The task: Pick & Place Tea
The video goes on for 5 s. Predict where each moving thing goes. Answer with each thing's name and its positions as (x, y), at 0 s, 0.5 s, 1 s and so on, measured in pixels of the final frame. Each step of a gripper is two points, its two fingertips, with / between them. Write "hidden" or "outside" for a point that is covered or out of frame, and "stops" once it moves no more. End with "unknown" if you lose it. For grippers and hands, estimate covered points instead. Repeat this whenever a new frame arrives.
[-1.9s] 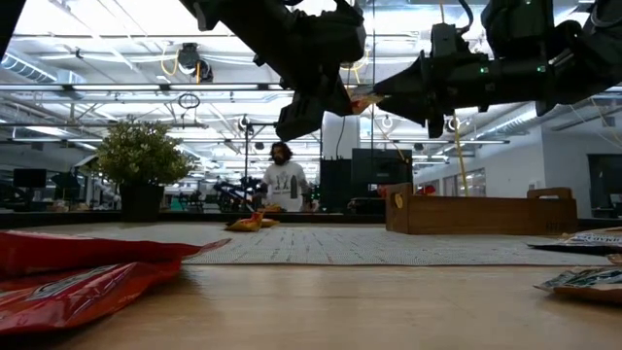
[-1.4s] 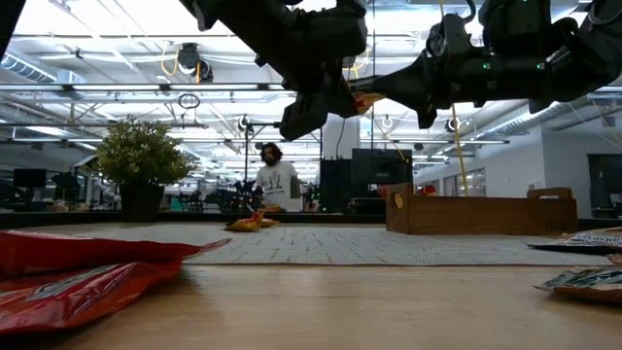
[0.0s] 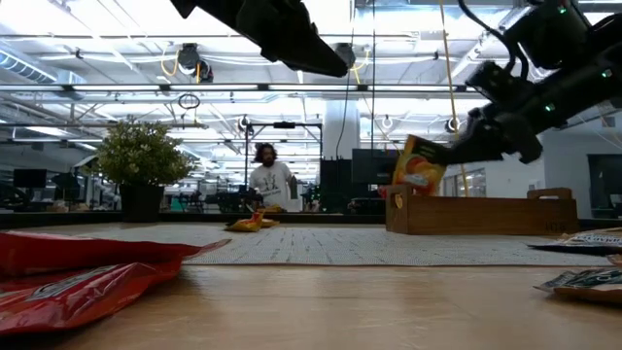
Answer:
yellow tea packet: (419, 169) (423, 172) (426, 176) (423, 194) (421, 197) (421, 198) (421, 198) (419, 200) stops
robot's left gripper: (349, 72)/(347, 69) (349, 74)/(347, 71) (349, 74)/(347, 71) (348, 75)/(347, 72) (348, 75)/(347, 72) (348, 75)/(347, 72) (348, 76)/(346, 73) (345, 83)/(344, 81) stops
robot's right gripper: (440, 156)/(440, 156) (442, 146)/(442, 146) (441, 160)/(441, 160) (436, 183)/(436, 183) (430, 180)/(428, 176) (411, 146)/(408, 144) (429, 202)/(429, 202) (443, 232)/(443, 232) (421, 204)/(421, 204) (410, 191)/(410, 191) (413, 199)/(413, 199)

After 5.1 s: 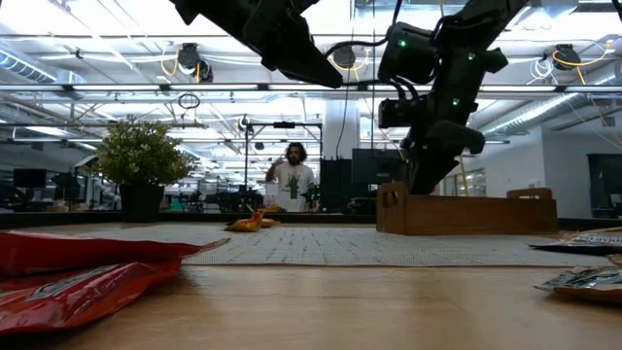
yellow tea packet: (414, 202) (420, 203) (416, 201) (403, 200) stops
robot's left gripper: (344, 86)/(342, 83) (344, 86)/(342, 83) (343, 86)/(342, 83) (343, 86)/(342, 84) (343, 86)/(342, 84) (343, 86)/(342, 84) (343, 86)/(342, 83) (343, 86)/(342, 83) (343, 86)/(342, 83) (290, 139)/(289, 140) (253, 202)/(253, 209)
robot's right gripper: (412, 199)/(412, 199) (431, 204)/(430, 204) (437, 239)/(437, 239) (409, 214)/(409, 214) (407, 207)/(407, 207) (401, 200)/(401, 200) (398, 199)/(398, 199) (404, 200)/(404, 200) (401, 176)/(401, 176) (413, 104)/(413, 104) (417, 109)/(417, 109)

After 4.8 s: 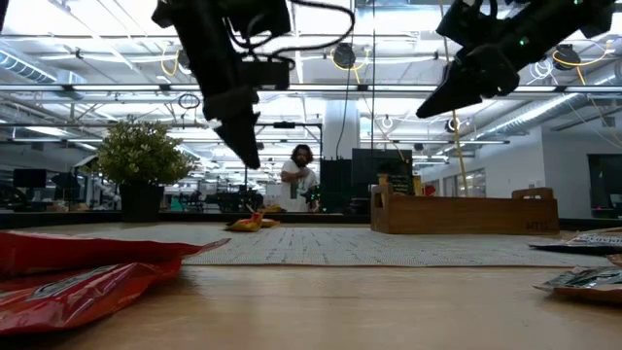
yellow tea packet: (399, 199) (399, 199) (407, 199) (420, 200) stops
yellow tea packet: (245, 224) (246, 224) (258, 223) (275, 222) (280, 221) (295, 174) (321, 123) (331, 111) (331, 114) (376, 117) (420, 165)
yellow tea packet: (260, 223) (260, 223) (268, 223) (280, 223) stops
wooden crate: (465, 211) (465, 211) (473, 211) (487, 211) stops
grey woven placemat: (326, 244) (326, 244) (332, 243) (344, 241) stops
dark and white snack packet: (585, 243) (585, 243) (590, 243) (598, 243) stops
robot's left gripper: (259, 173)/(260, 176) (252, 227)/(253, 239) (258, 235)/(258, 246) (280, 230)/(282, 237) (282, 233)/(282, 233) (289, 179)/(289, 180) (328, 123)/(327, 124) (328, 125)/(327, 126) (329, 127)/(328, 128) (340, 131)/(339, 139) (347, 137)/(347, 142)
robot's right gripper: (418, 110)/(418, 110) (417, 109)/(417, 109) (417, 109)/(417, 109) (417, 109)/(417, 109) (417, 109)/(417, 109) (416, 112)/(416, 112) (390, 100)/(391, 105) (347, 87)/(349, 104) (339, 101)/(339, 102) (370, 89)/(370, 89) (422, 143)/(422, 143)

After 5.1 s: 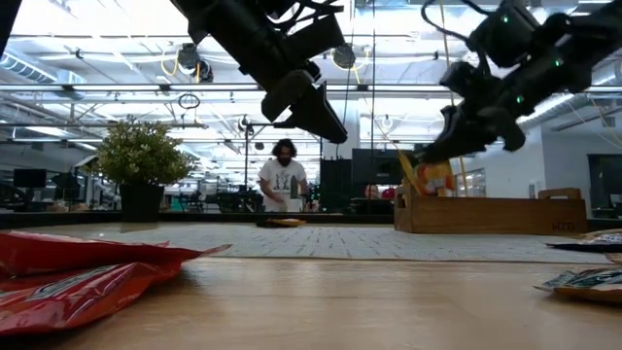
yellow tea packet: (428, 177) (433, 188) (432, 187) (427, 195) (426, 200) (427, 203) (428, 203) (428, 203) (422, 203) stops
dark and white snack packet: (598, 243) (598, 243) (598, 243) (598, 243) (598, 243) (598, 243) (598, 243) (596, 243) (576, 243) (576, 243) (582, 243)
robot's left gripper: (346, 138)/(346, 143) (346, 138)/(346, 142) (352, 131)/(353, 135) (352, 131)/(353, 135) (351, 132)/(352, 137) (311, 154)/(312, 161) (272, 200)/(279, 203) (270, 225)/(281, 234) (270, 230)/(274, 233) (284, 211)/(284, 211) (265, 202)/(275, 203)
robot's right gripper: (425, 153)/(425, 153) (434, 165)/(434, 165) (434, 161)/(434, 161) (425, 172)/(425, 172) (426, 176)/(427, 175) (421, 141)/(424, 142) (422, 121)/(424, 124) (423, 124)/(424, 126) stops

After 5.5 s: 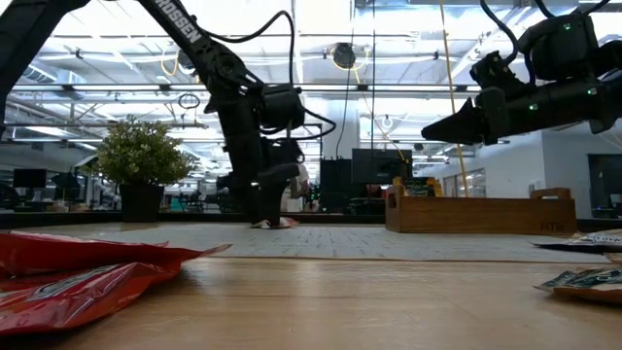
yellow tea packet: (413, 200) (413, 200) (413, 200) (413, 200) (398, 200) (399, 200) (407, 200) (415, 200) stops
yellow tea packet: (419, 203) (419, 203) (419, 203) (419, 203) (403, 203) (405, 203) (413, 203) (422, 203) stops
yellow tea packet: (274, 224) (290, 225) (294, 226) (294, 226) (269, 224) (274, 224) (286, 226) (294, 227) (294, 227) (301, 223) (316, 210)
wooden crate: (480, 211) (480, 211) (480, 211) (480, 211) (464, 211) (466, 211) (473, 211) (479, 211) stops
grey woven placemat: (337, 241) (337, 241) (337, 241) (337, 241) (316, 238) (319, 238) (330, 241) (342, 244) stops
dark and white snack packet: (588, 243) (588, 243) (588, 243) (588, 243) (529, 241) (534, 242) (570, 242) (610, 243) stops
robot's left gripper: (261, 229)/(276, 231) (294, 225)/(285, 225) (329, 194)/(334, 201) (309, 212)/(314, 223) (277, 189)/(287, 207) (261, 196)/(271, 213) (268, 221)/(274, 231) (274, 203)/(278, 205) (282, 222)/(287, 221) (283, 231)/(286, 233) (293, 227)/(293, 227)

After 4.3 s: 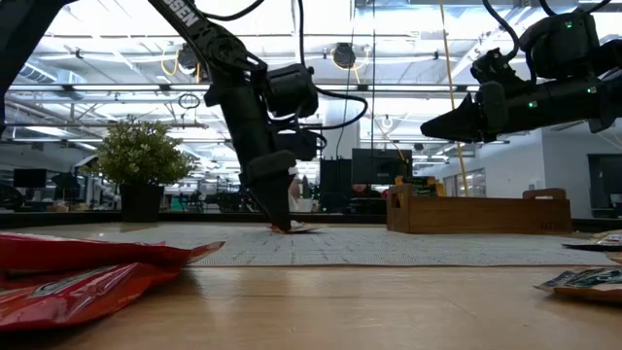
yellow tea packet: (294, 227) (310, 215) (334, 185) (381, 105) (375, 115) (370, 113) (366, 104) (370, 68) (374, 42) stops
robot's left gripper: (282, 231)/(286, 233) (292, 229)/(292, 229) (324, 176)/(325, 176) (361, 115)/(361, 115) (355, 122)/(355, 122) (353, 114)/(354, 114) (346, 110)/(347, 110) (355, 72)/(356, 72) (365, 53)/(365, 53) (364, 53)/(364, 53) (360, 53)/(360, 53)
robot's right gripper: (422, 122)/(424, 126) (422, 122)/(424, 126) (422, 120)/(424, 126) (396, 101)/(398, 111) (381, 106)/(384, 114) (385, 105)/(385, 105) (395, 75)/(395, 75) (402, 99)/(402, 99) (412, 46)/(412, 48) (372, 44)/(378, 54) (373, 64)/(378, 69)

